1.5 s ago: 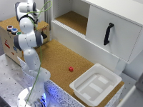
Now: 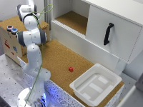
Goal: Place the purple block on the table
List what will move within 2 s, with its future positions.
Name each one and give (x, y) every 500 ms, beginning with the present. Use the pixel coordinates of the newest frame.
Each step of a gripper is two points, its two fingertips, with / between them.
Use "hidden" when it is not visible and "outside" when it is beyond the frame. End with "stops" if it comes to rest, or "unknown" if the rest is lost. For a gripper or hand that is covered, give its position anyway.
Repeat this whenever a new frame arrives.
gripper: (37, 26)/(30, 24) (35, 25)/(32, 25) (37, 25)/(35, 24) (42, 26)/(39, 26) (51, 34)/(48, 34)

